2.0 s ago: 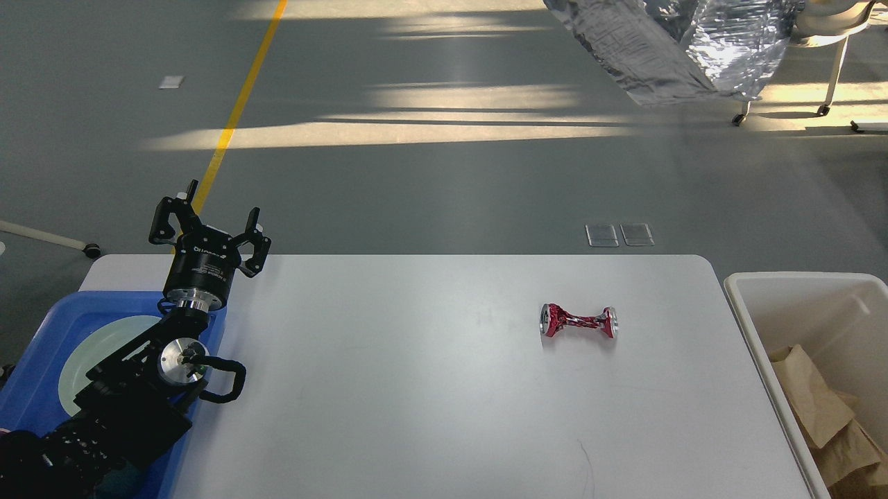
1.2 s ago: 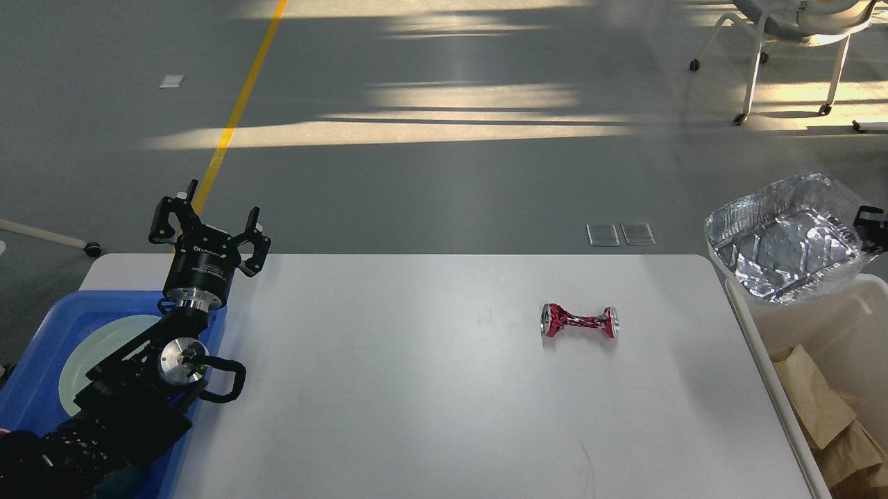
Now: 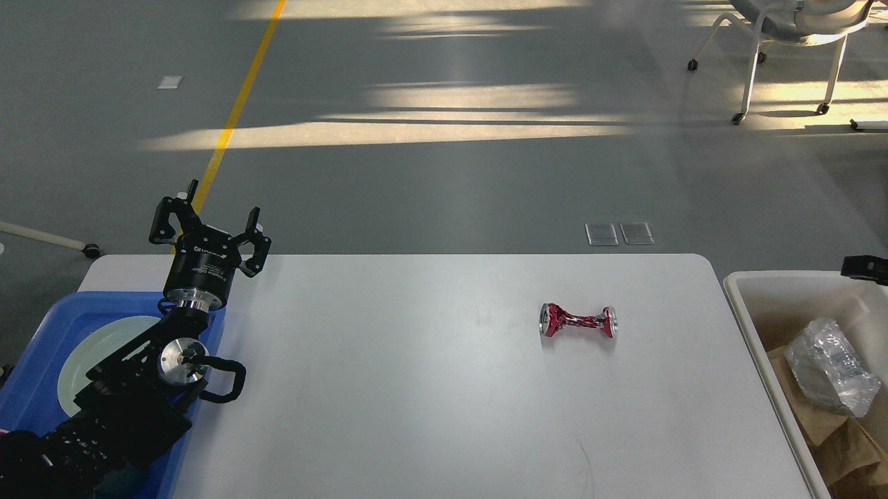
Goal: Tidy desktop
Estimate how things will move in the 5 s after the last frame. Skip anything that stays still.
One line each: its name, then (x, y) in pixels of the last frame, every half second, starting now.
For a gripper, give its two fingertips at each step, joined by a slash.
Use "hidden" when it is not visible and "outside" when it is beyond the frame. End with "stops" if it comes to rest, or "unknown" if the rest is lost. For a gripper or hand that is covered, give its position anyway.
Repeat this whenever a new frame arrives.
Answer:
robot's right gripper: (866, 272)/outside (740, 139)/(801, 163) outside (505, 155)/(564, 161) (512, 275)/(561, 268) (504, 313)/(550, 307) (491, 322)/(537, 318) (494, 307)/(541, 301) (529, 304)/(575, 299) (553, 322)/(576, 320) (555, 320)/(565, 319)

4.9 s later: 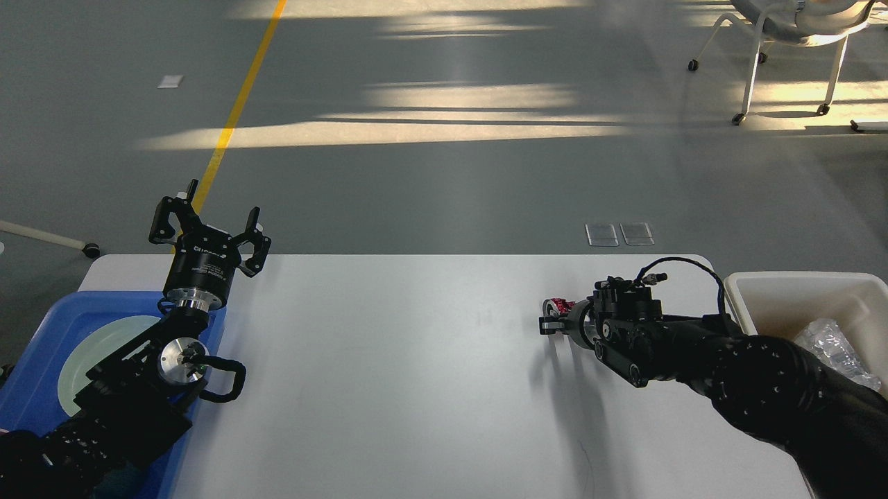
crushed red can: (580, 316) (588, 282) (664, 165) hidden (813, 146) (846, 254) hidden hidden hidden hidden hidden
robot's right gripper: (555, 321)/(567, 320) (567, 282)/(578, 281) (629, 171)/(642, 173) outside (776, 133)/(789, 139) (831, 294)/(872, 314) (813, 313)/(876, 341) (702, 160)/(745, 197) (625, 50)/(671, 92) outside outside

